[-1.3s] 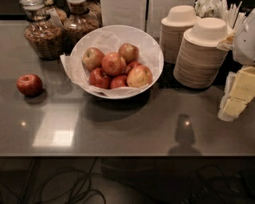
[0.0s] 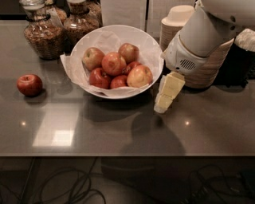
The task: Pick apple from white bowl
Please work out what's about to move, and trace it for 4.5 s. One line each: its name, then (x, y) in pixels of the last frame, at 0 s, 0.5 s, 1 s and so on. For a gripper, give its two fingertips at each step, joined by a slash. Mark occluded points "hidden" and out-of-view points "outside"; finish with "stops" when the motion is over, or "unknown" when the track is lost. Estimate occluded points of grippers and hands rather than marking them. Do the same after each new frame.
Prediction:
robot gripper with yellow fingers: (159, 110)/(163, 56) (153, 106)/(159, 53) (137, 94)/(145, 41) (117, 81)/(126, 29) (104, 81)/(113, 31) (106, 86)/(114, 37) (104, 85)/(111, 44) (104, 77)/(110, 50) (104, 74)/(109, 51) (104, 74)/(109, 51)

